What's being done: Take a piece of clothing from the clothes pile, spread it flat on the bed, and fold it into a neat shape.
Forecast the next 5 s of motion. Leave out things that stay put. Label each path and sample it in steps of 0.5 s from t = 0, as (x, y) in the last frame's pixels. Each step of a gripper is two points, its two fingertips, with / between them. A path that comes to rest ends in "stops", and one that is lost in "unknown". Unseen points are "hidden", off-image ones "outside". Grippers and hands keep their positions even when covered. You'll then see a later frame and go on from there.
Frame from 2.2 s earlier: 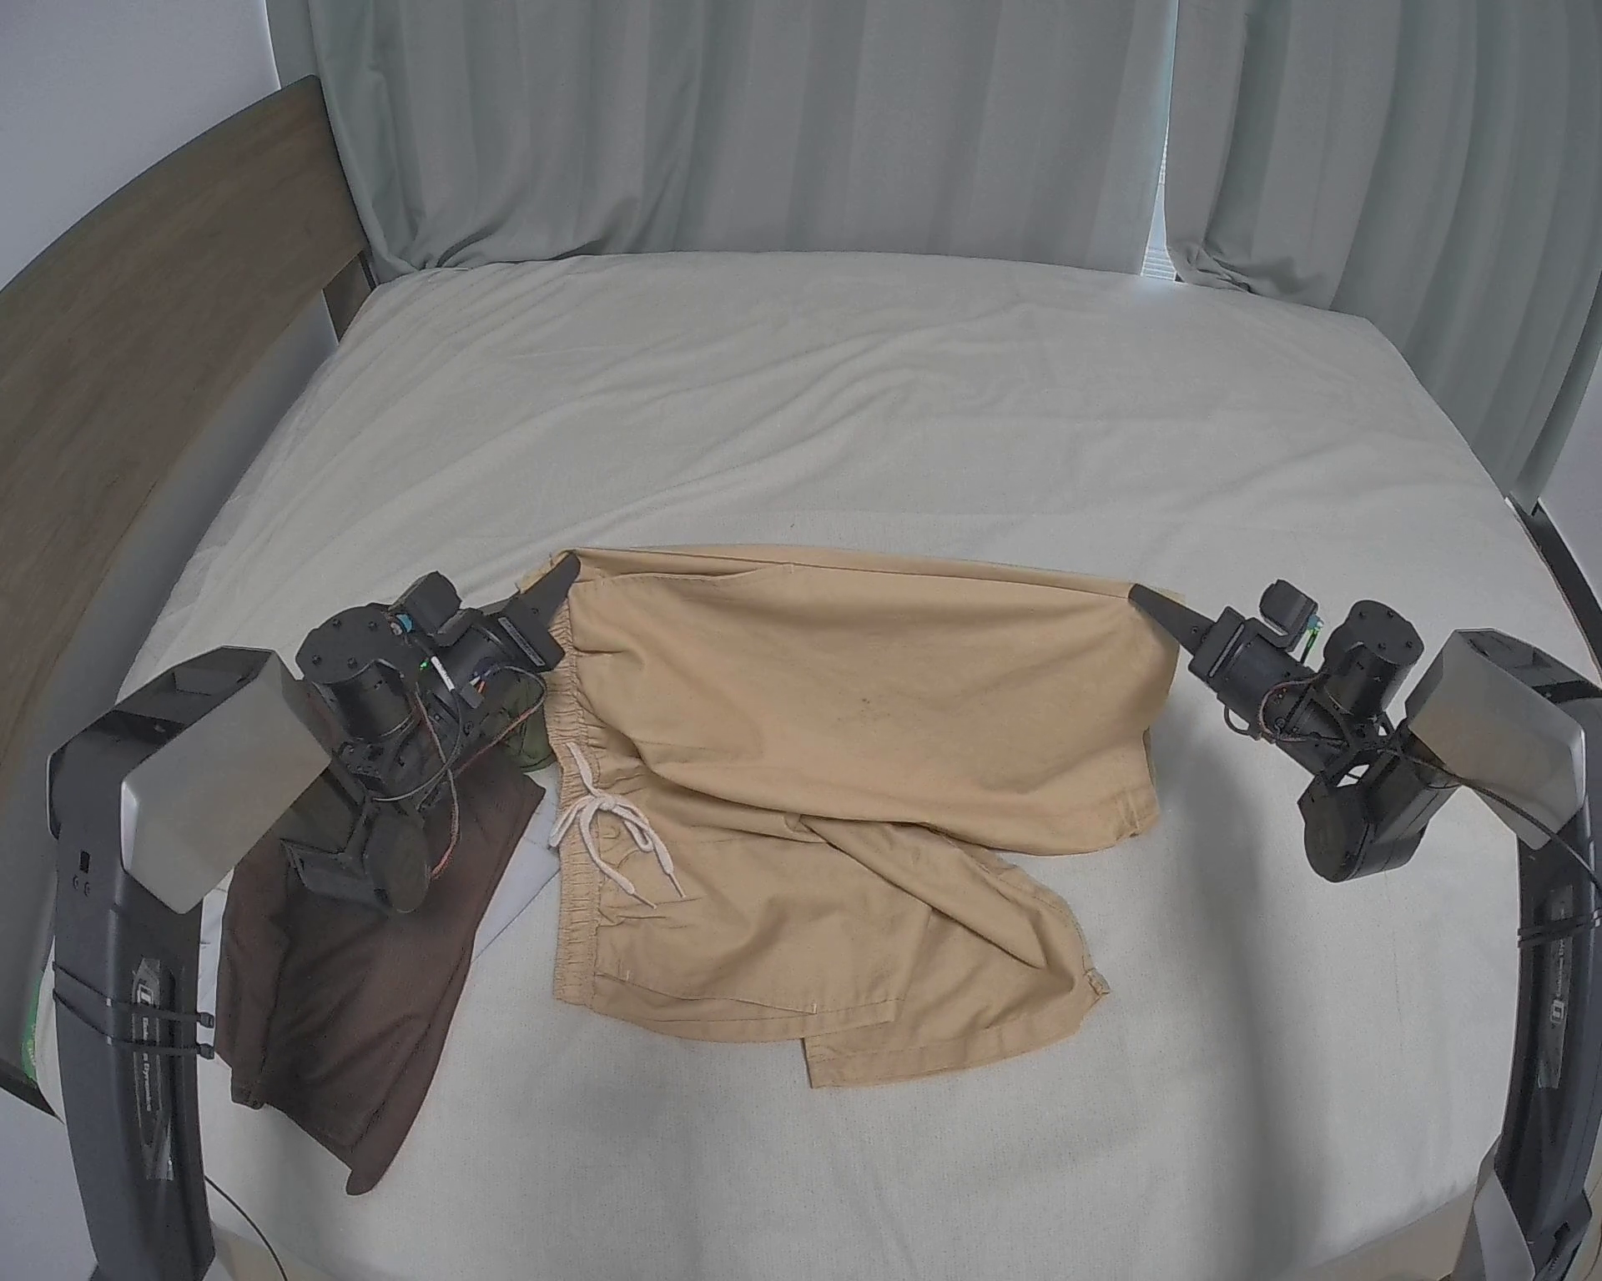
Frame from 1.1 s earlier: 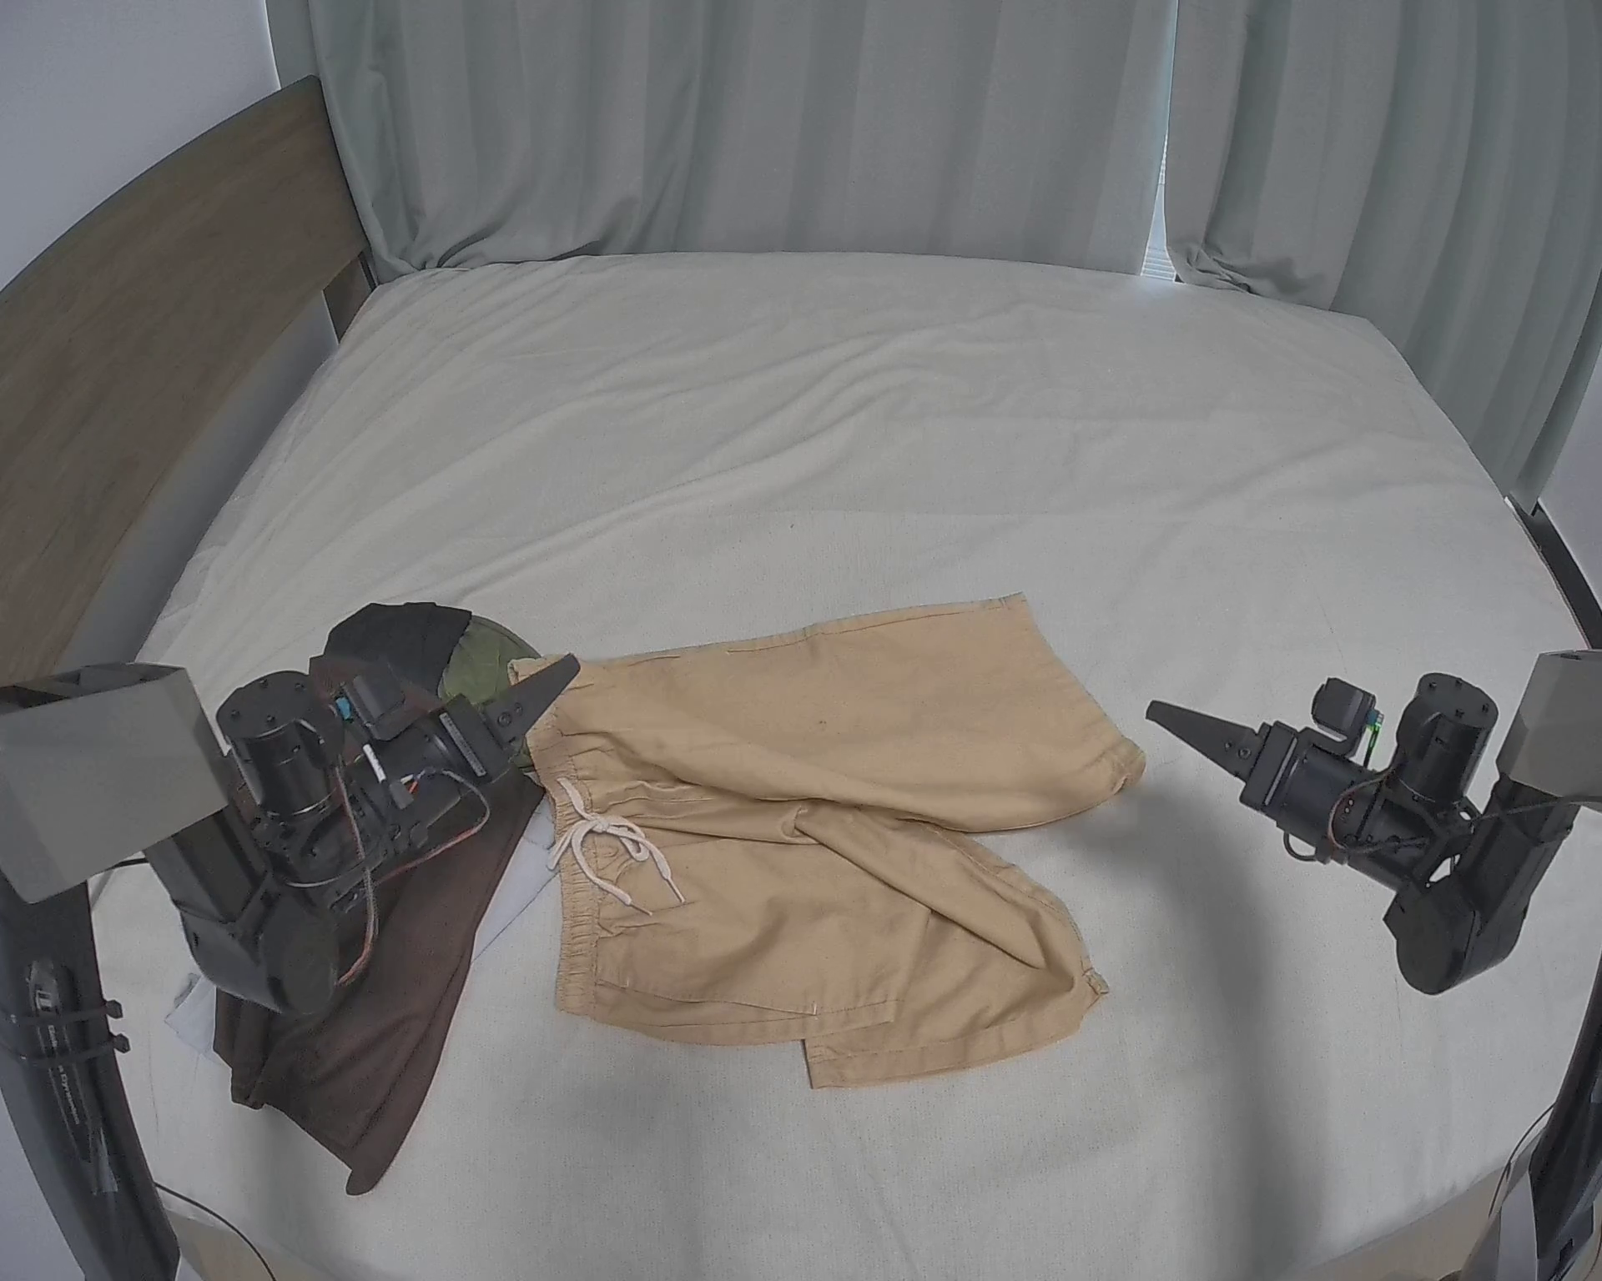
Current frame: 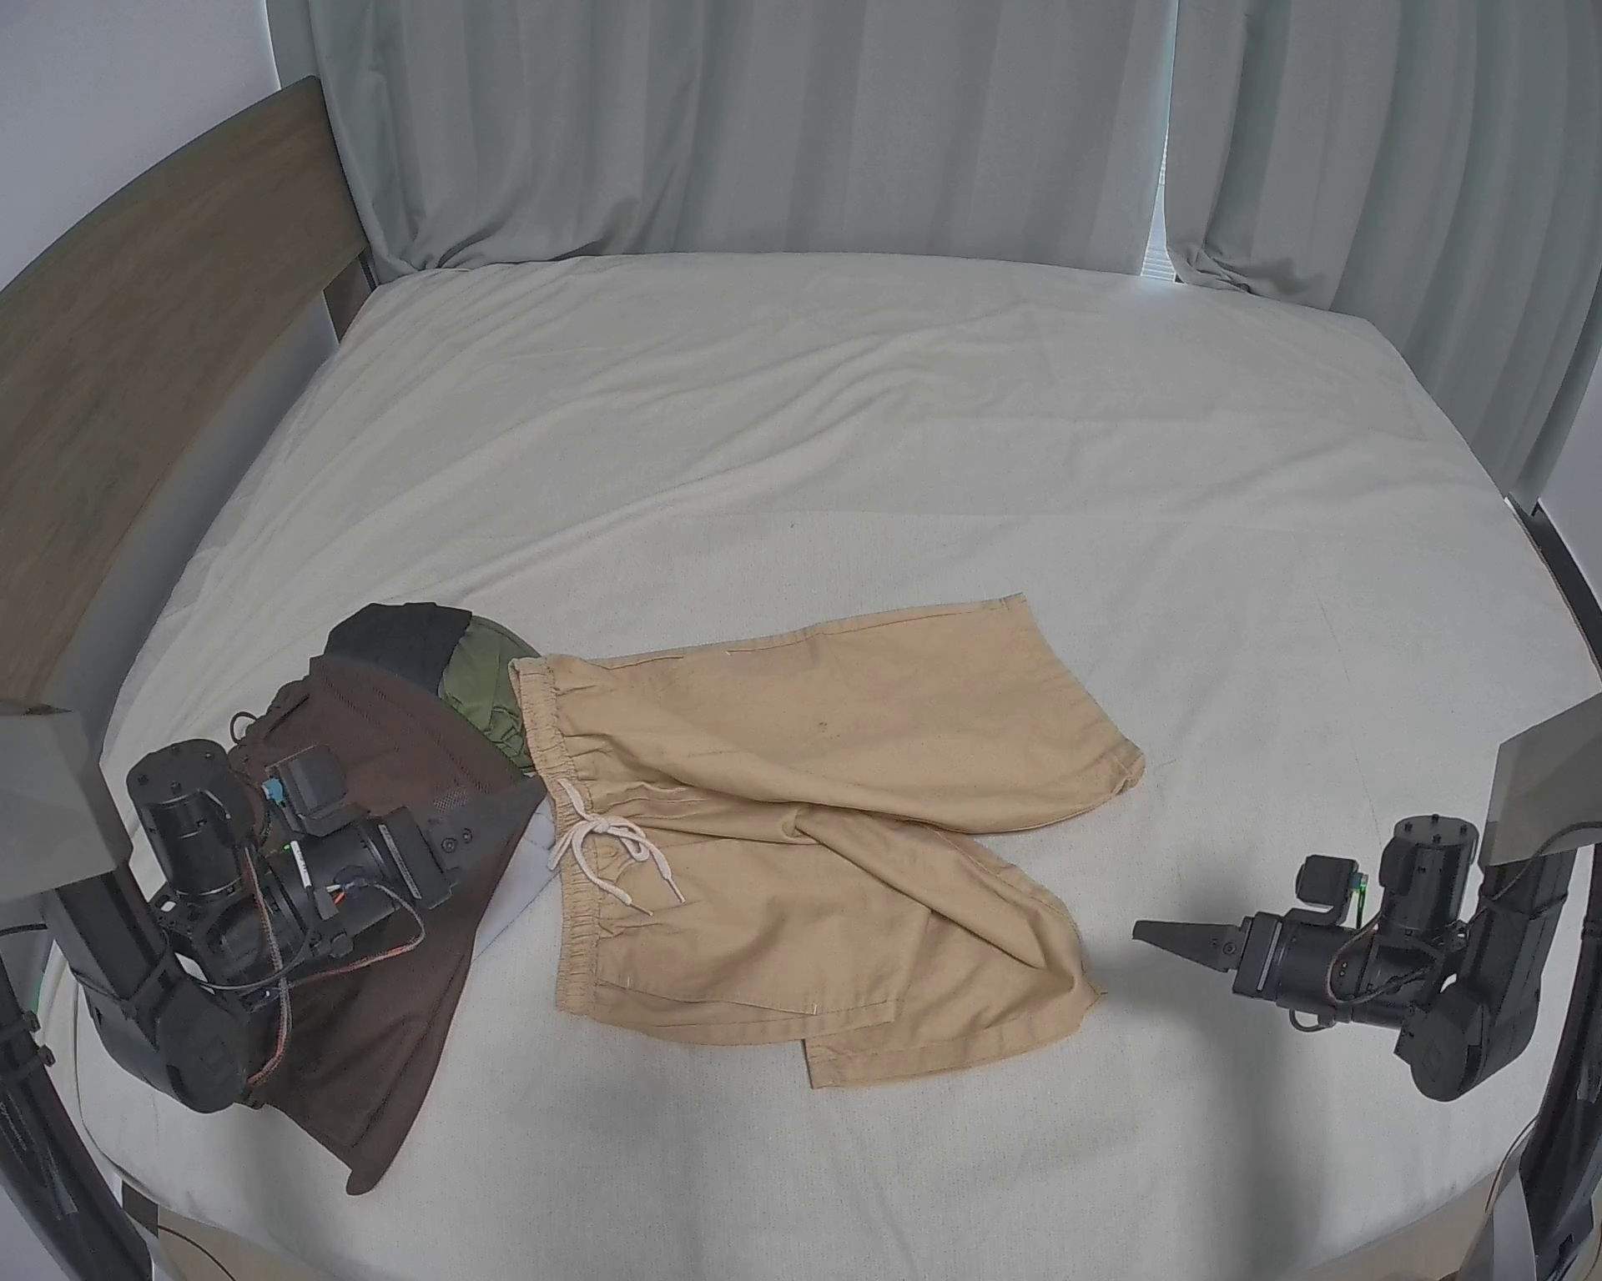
robot's right gripper: (1142, 920)/(1190, 933) (1107, 966)/(1155, 990) (1088, 970)/(1135, 995) (1065, 976)/(1113, 997) (1076, 974)/(1094, 981) (1113, 958)/(1115, 960) (1142, 915)/(1144, 916) (1142, 909)/(1151, 914) (1107, 933)/(1155, 948) (1073, 954)/(1121, 964) (1094, 961)/(1097, 961)

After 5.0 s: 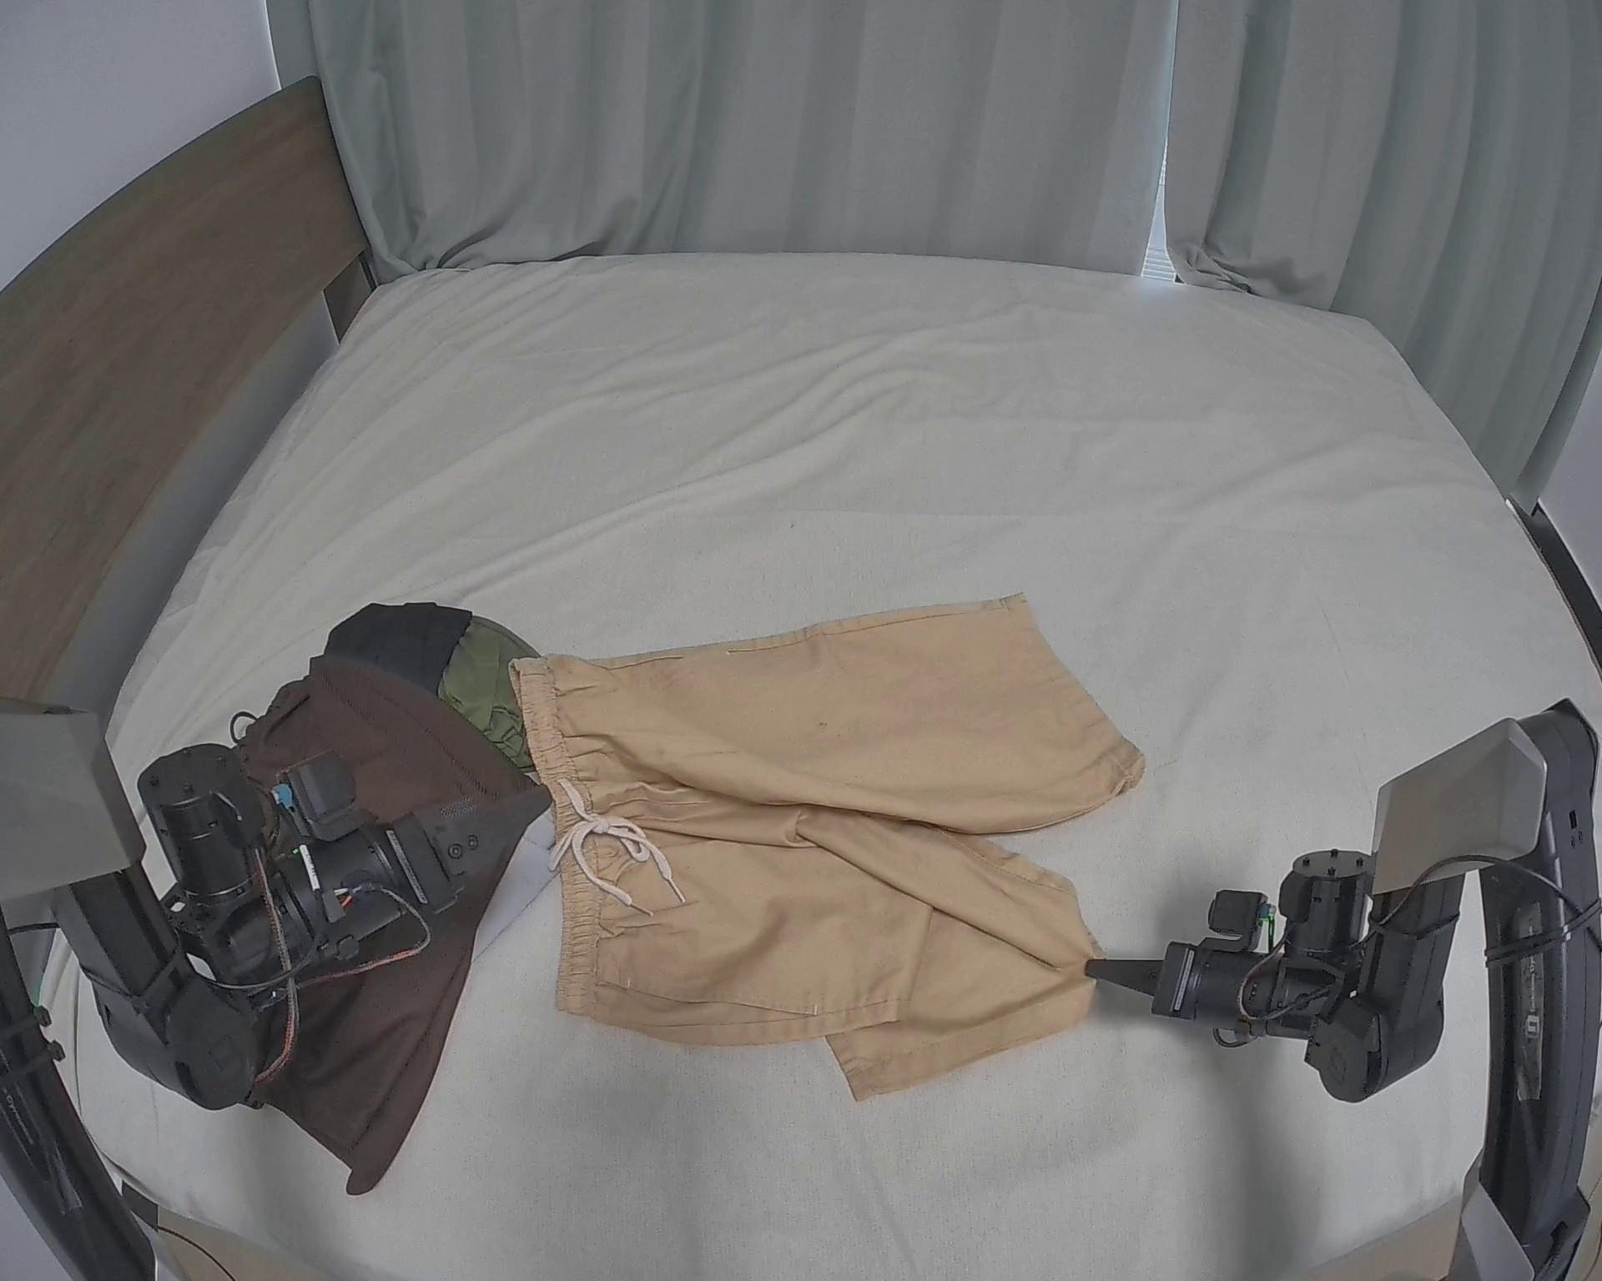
robot's left gripper: (472, 798)/(542, 793) (472, 796)/(543, 791) (476, 800)/(547, 796) (479, 806)/(550, 801) (477, 805)/(547, 800) (479, 810)/(549, 805) (479, 811)/(549, 806) (480, 811)/(550, 806) (481, 822)/(551, 817) (493, 876)/(565, 874) (507, 938)/(578, 932)
robot's right gripper: (1093, 962)/(1096, 962) (1132, 898)/(1135, 899) (1120, 797)/(1123, 798) (1108, 794)/(1155, 803) (1111, 889)/(1165, 893) (1056, 972)/(1115, 965) (1007, 1017)/(1066, 1005) (1034, 1019)/(1038, 1019) (1078, 1018)/(1082, 1018) (1132, 999)/(1136, 999) (1134, 996)/(1138, 996)

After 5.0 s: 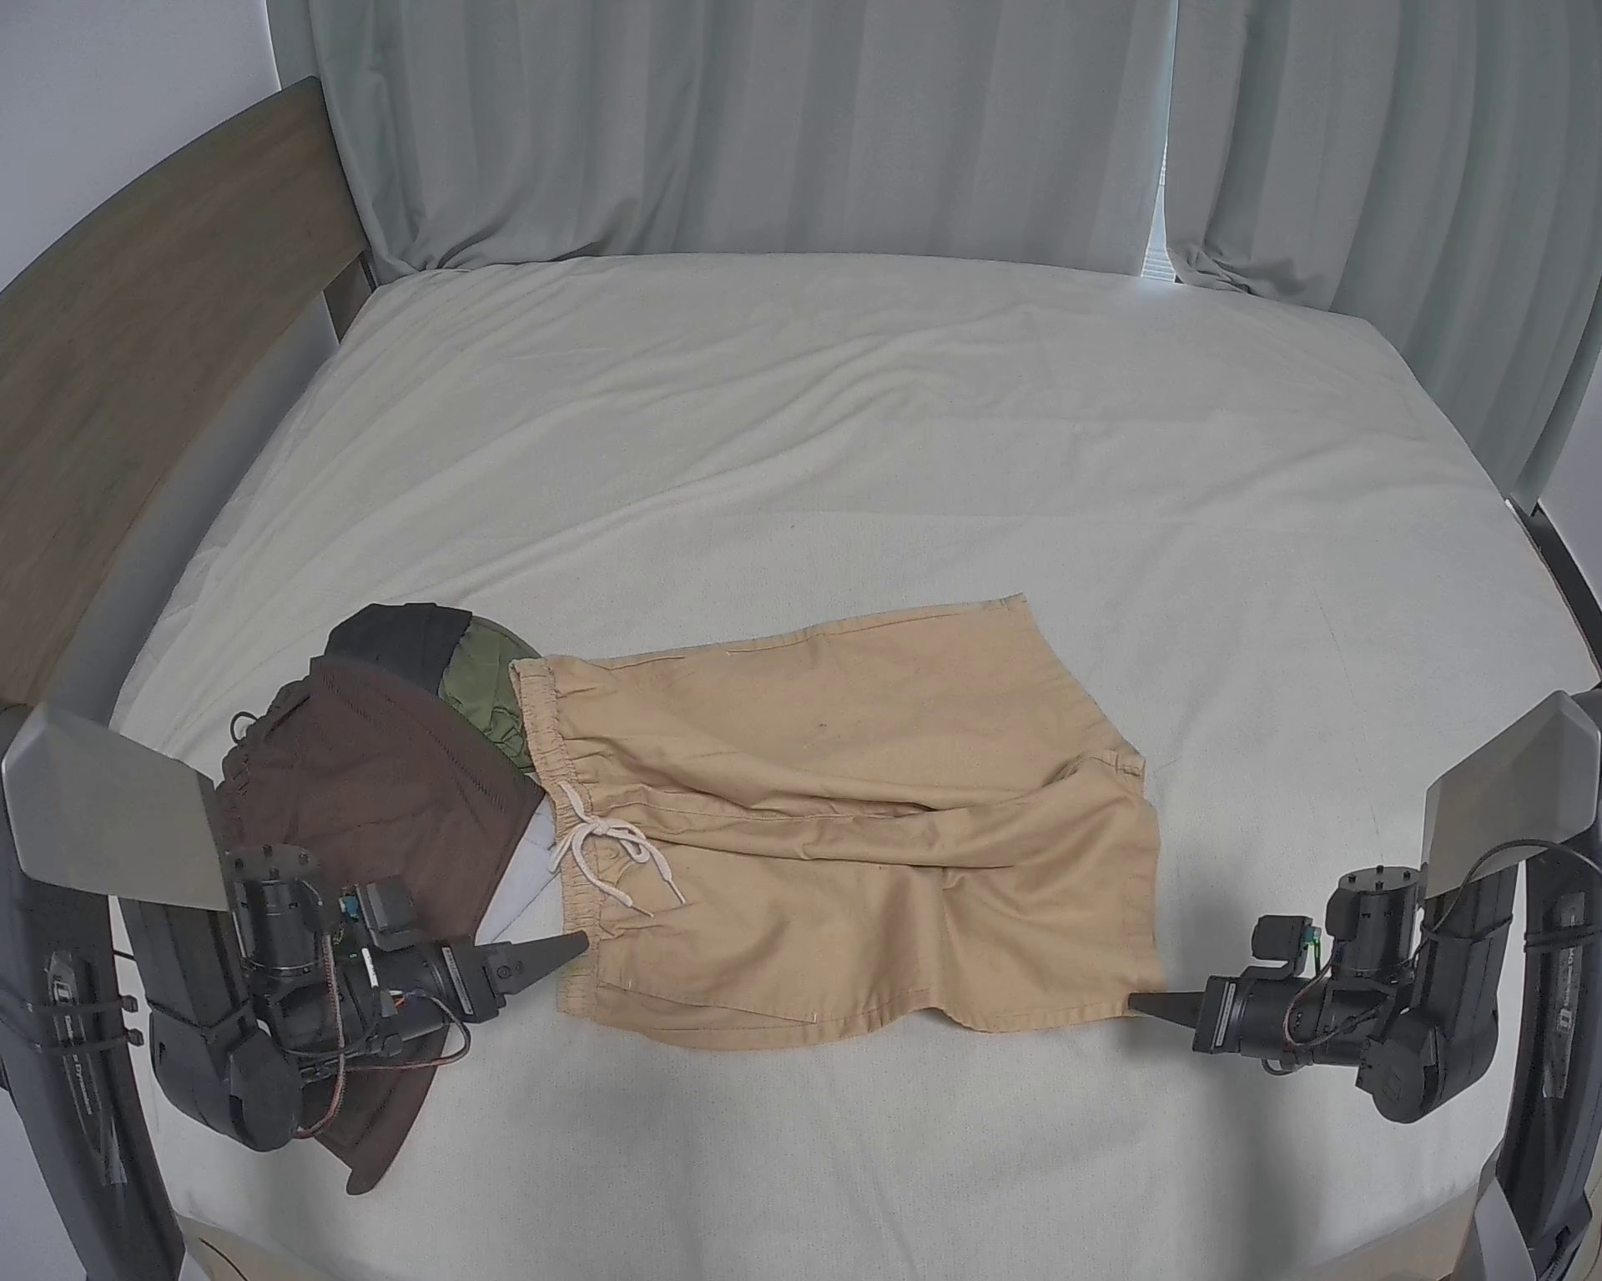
tan drawstring shorts: (841, 828) (841, 828) (841, 828) (841, 835) (841, 850) (841, 866) (841, 881) stops
robot's left gripper: (509, 942)/(580, 936) (536, 976)/(606, 968) (564, 987)/(635, 981) (599, 993)/(608, 993) (565, 991)/(571, 990) (527, 1012)/(532, 1012) (526, 1053)/(531, 1053) (501, 1052)/(544, 1056) (496, 1042)/(564, 1048) (530, 1048)/(535, 1048) (531, 1050)/(536, 1050)
robot's right gripper: (1134, 996)/(1138, 996) (1137, 990)/(1140, 990) (1136, 990)/(1140, 990) (1137, 991)/(1140, 991) (1147, 1018)/(1150, 1017) (1167, 1060)/(1171, 1059) (1173, 1079)/(1177, 1078) (1155, 1087)/(1191, 1076) (1139, 1093)/(1198, 1072) (1134, 1087)/(1193, 1065) (1129, 1094)/(1184, 1072)

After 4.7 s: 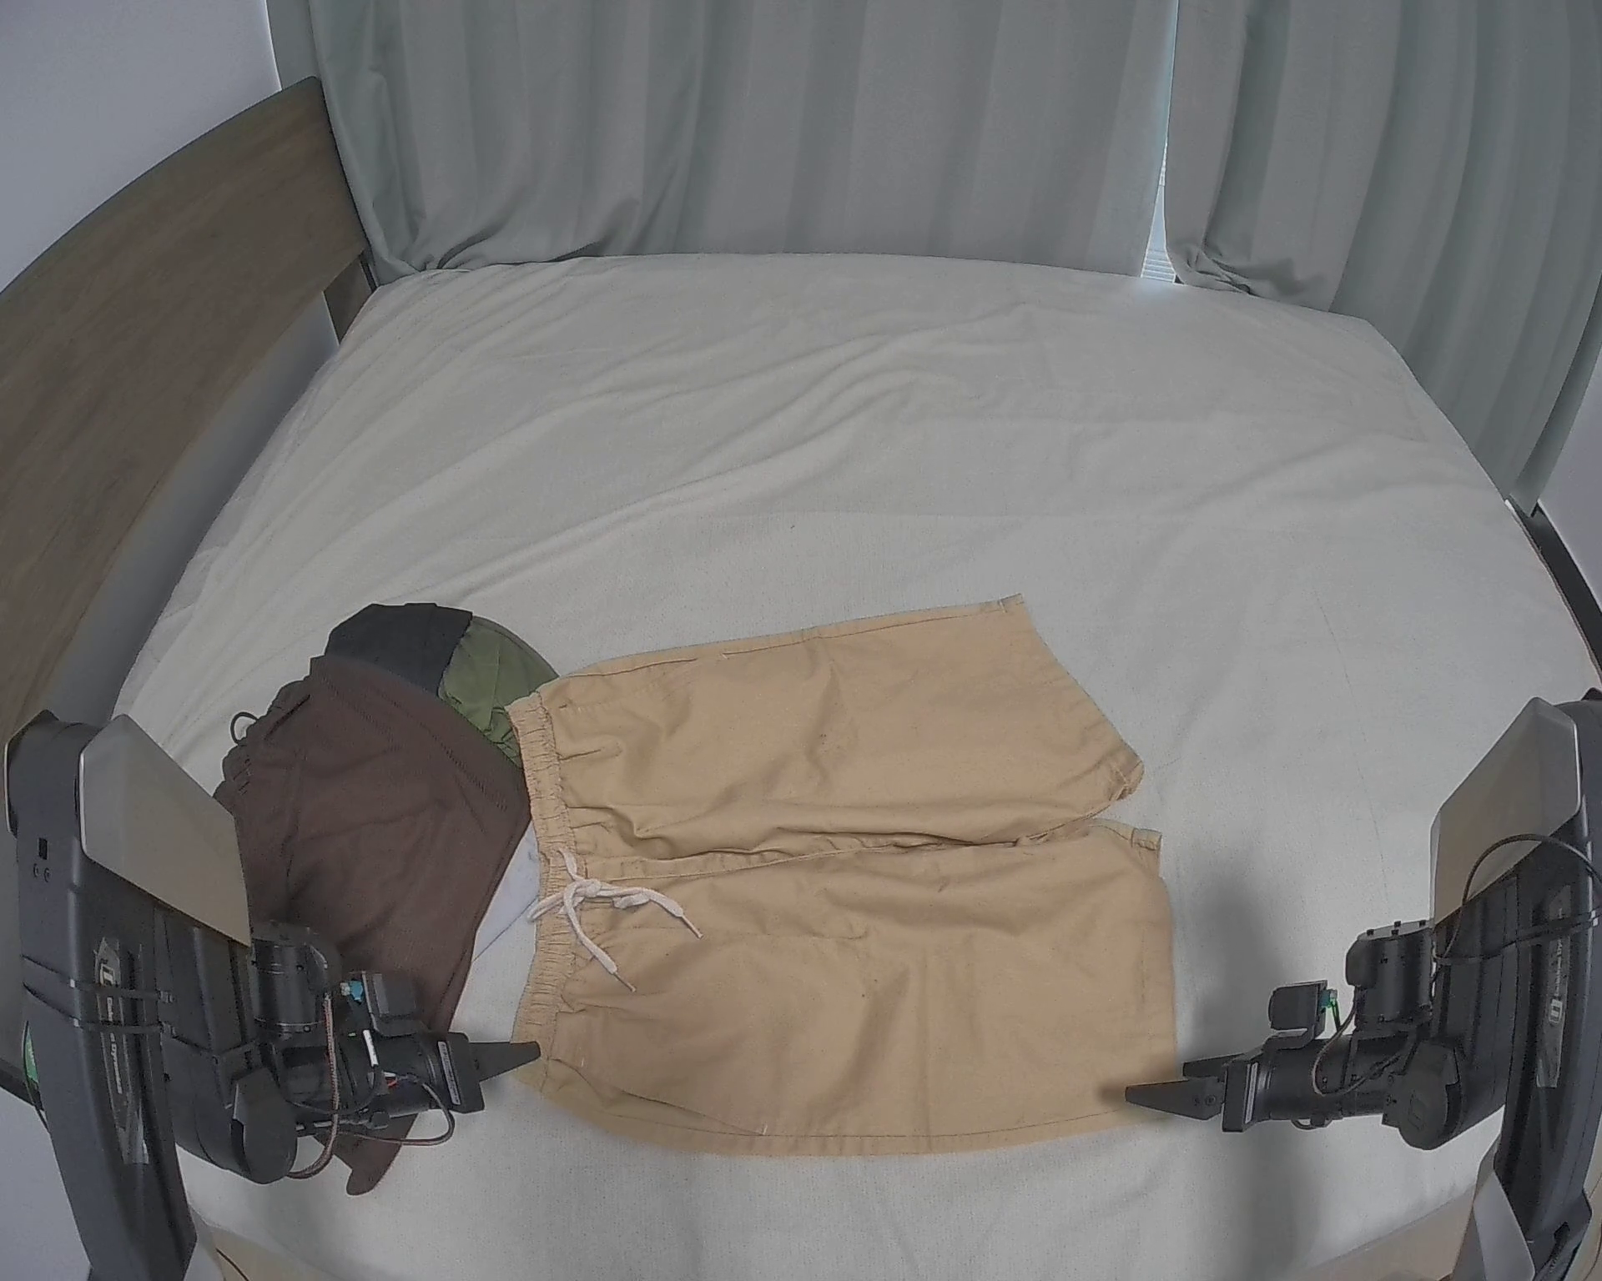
tan drawstring shorts: (841, 891) (841, 891) (844, 896) (842, 897) (841, 898) (837, 873) (830, 846) (822, 817) (818, 790) (825, 774) (829, 767)
robot's left gripper: (531, 1049)/(535, 1049) (531, 1050)/(535, 1051) (529, 1065)/(533, 1066) (511, 1091)/(515, 1093) (506, 1026)/(509, 1028) (504, 956)/(507, 957) (499, 915)/(502, 915) (488, 876)/(491, 876) (485, 846)/(489, 846) (487, 821)/(491, 820) (486, 794)/(490, 792)
robot's right gripper: (1131, 1088)/(1188, 1065) (1150, 1089)/(1163, 1084) (1157, 1103)/(1159, 1102) (1155, 1113)/(1157, 1111) (1165, 1080)/(1166, 1078) (1185, 1001)/(1186, 999) (1205, 914)/(1206, 913) (1178, 820)/(1180, 820) (1172, 750)/(1174, 750) (1174, 682)/(1176, 682) (1161, 636)/(1163, 637)

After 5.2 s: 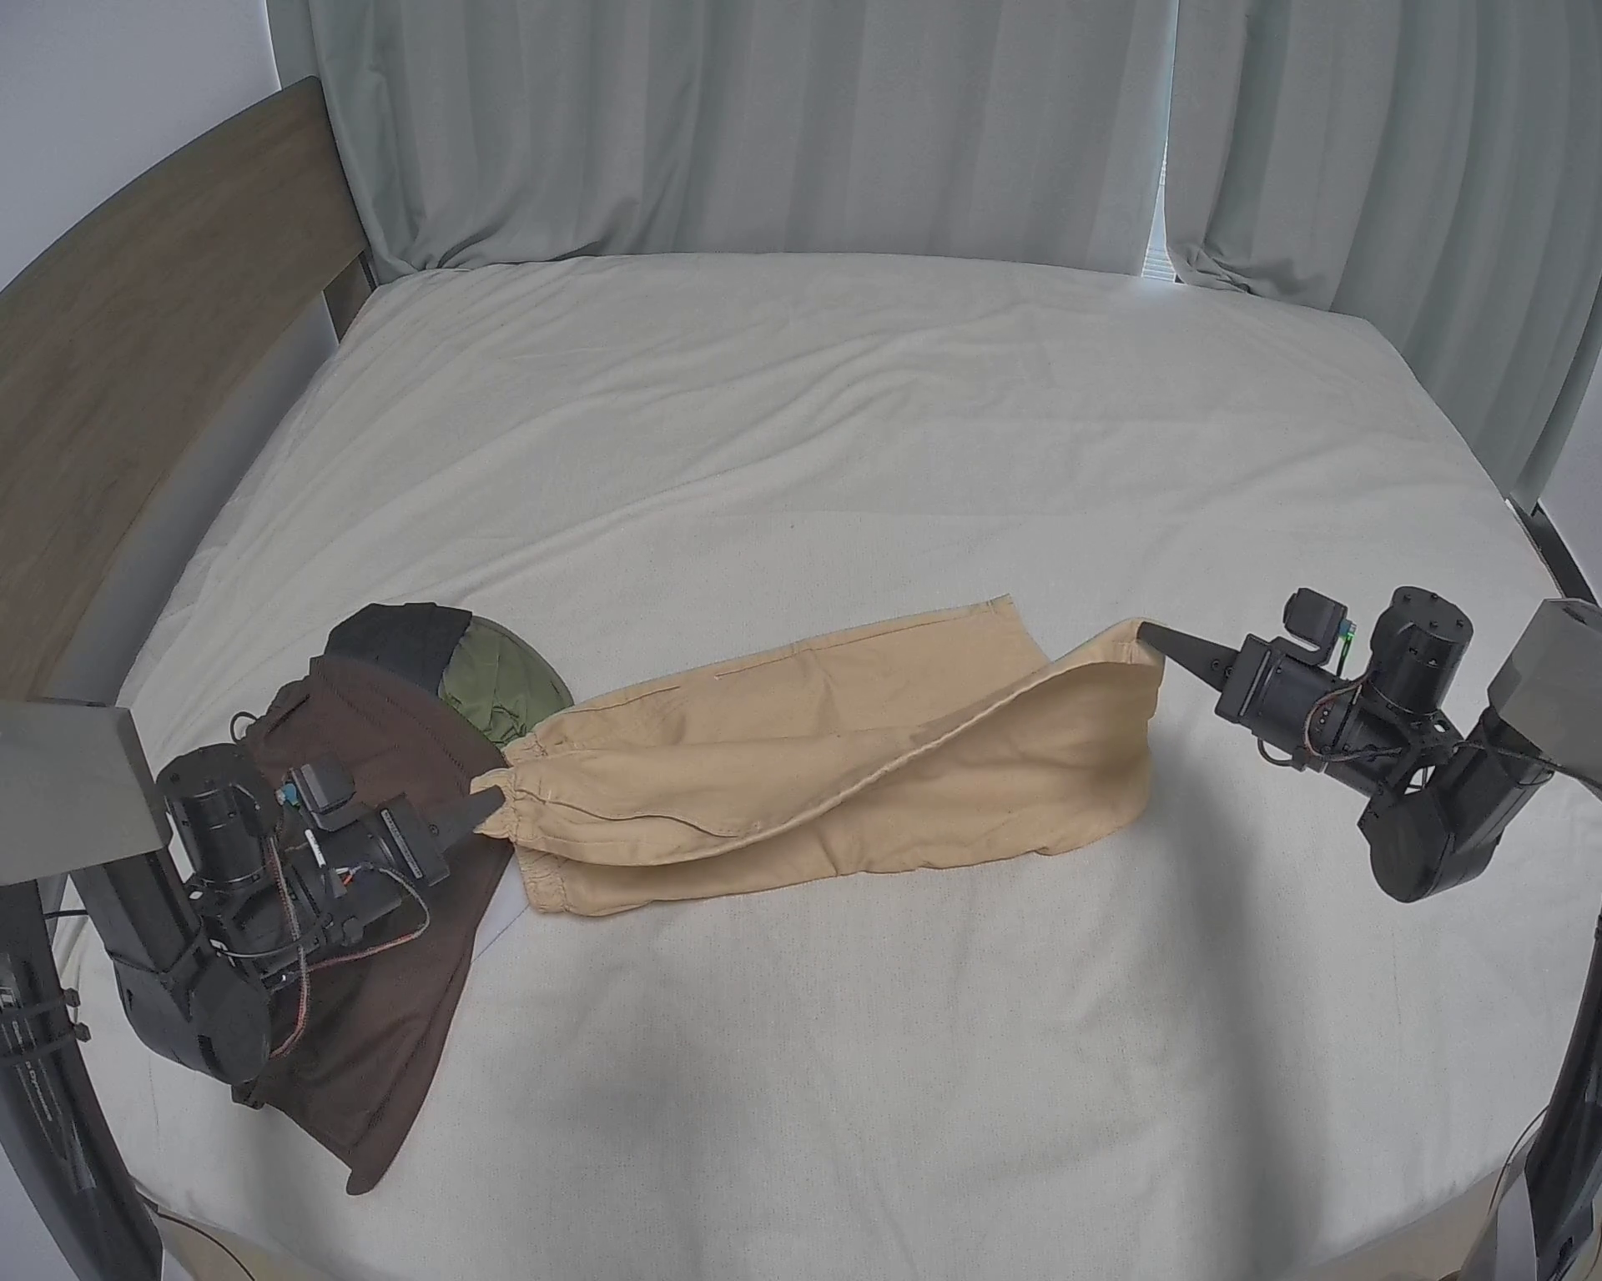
robot's left gripper: (490, 794)/(493, 792) (499, 799)/(503, 797) (512, 783)/(515, 781) (511, 777)/(515, 775) (453, 766)/(509, 721) (460, 782)/(506, 725) (506, 837)/(552, 777) (563, 776)/(605, 715) (549, 736)/(590, 676) (531, 741)/(571, 681) (515, 730)/(558, 669)
robot's right gripper: (1147, 625)/(1149, 626) (1115, 624)/(1117, 625) (1104, 622)/(1106, 623) (1093, 625)/(1095, 625) (1068, 605)/(1111, 622) (1059, 610)/(1103, 628) (1055, 611)/(1099, 629) (1053, 612)/(1097, 630) (1063, 609)/(1107, 626) (1063, 621)/(1109, 633) (1083, 645)/(1128, 659)

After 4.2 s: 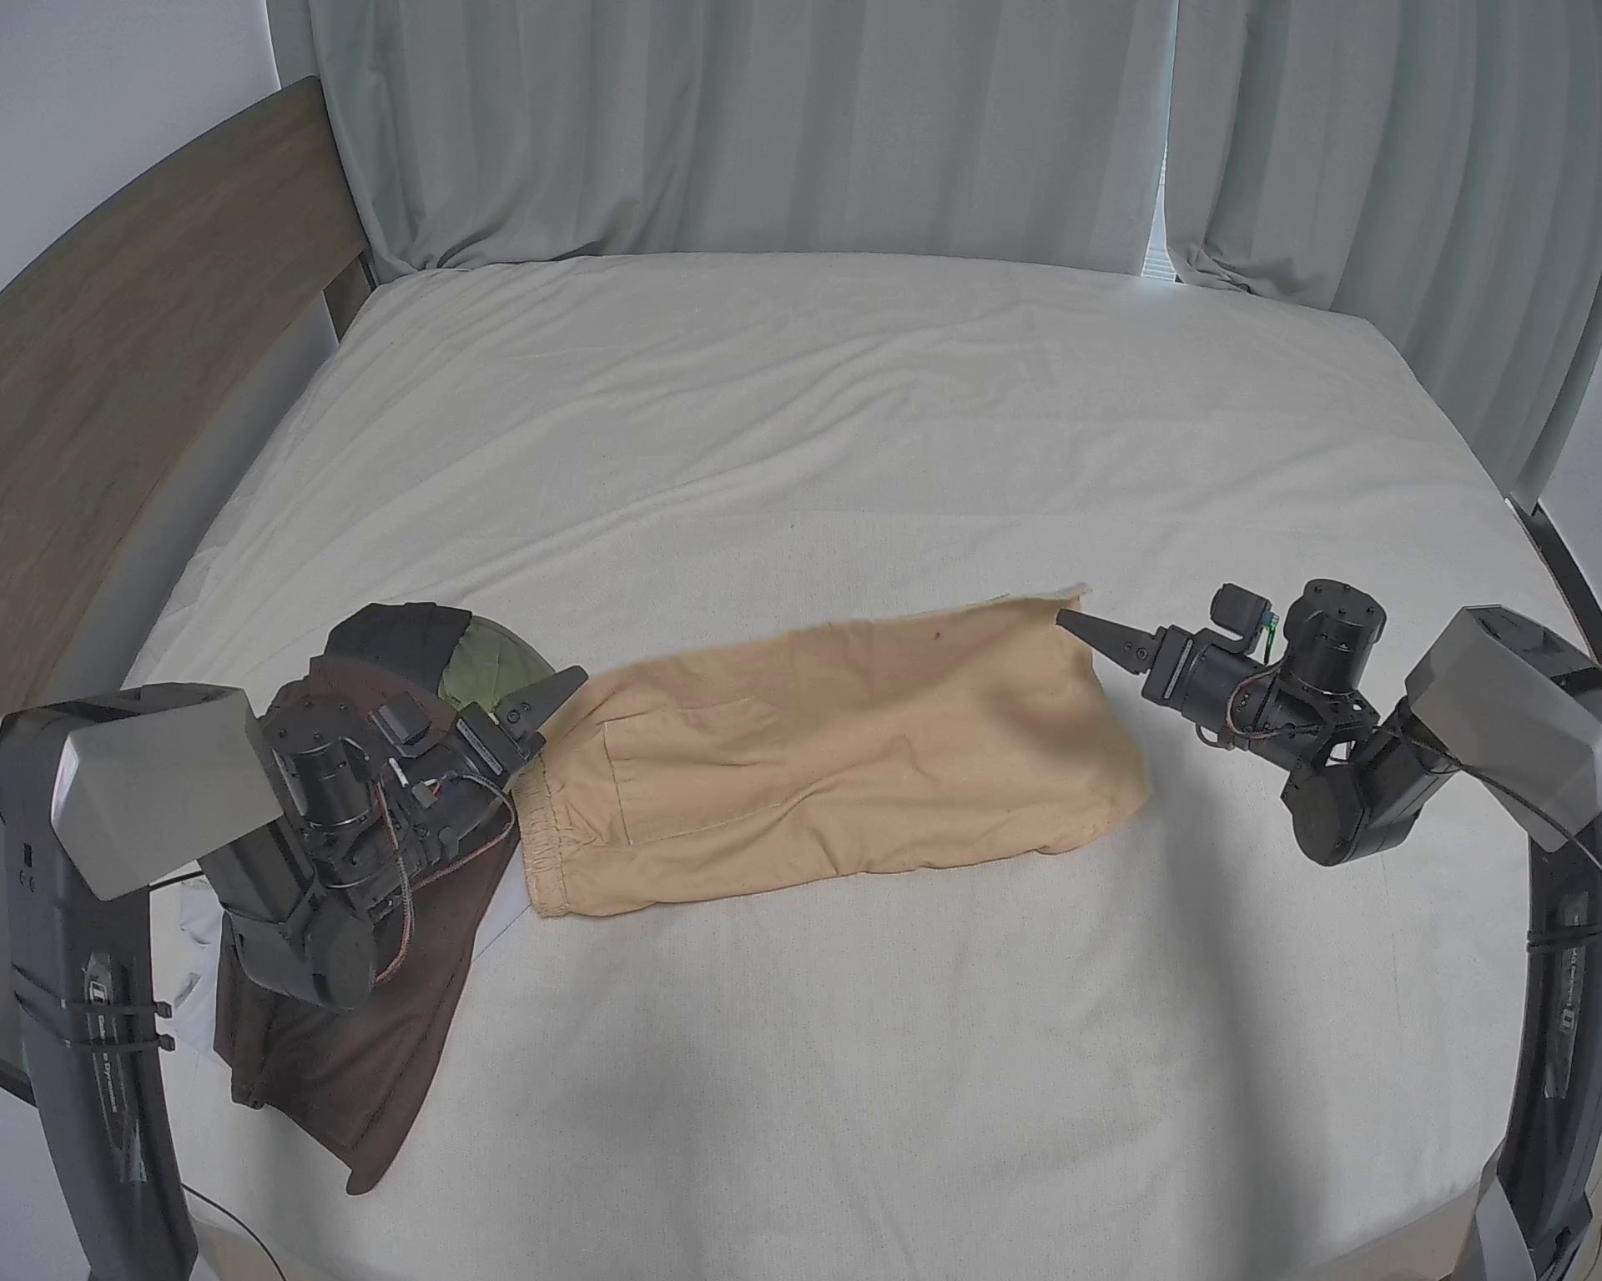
robot's left gripper: (539, 735)/(579, 675) (529, 735)/(569, 675) (498, 732)/(544, 676) (460, 759)/(528, 751) (449, 788)/(532, 814) (451, 797)/(534, 821) (450, 801)/(531, 823) (453, 810)/(533, 831) stops
robot's right gripper: (1064, 612)/(1109, 629) (1067, 626)/(1112, 639) (1095, 676)/(1139, 688) (1115, 728)/(1162, 740) (1072, 765)/(1129, 779) (1025, 803)/(1086, 822) (1002, 832)/(1066, 851) (953, 814)/(1015, 838) (928, 802)/(991, 825) (955, 825)/(961, 827) (968, 854)/(972, 856)

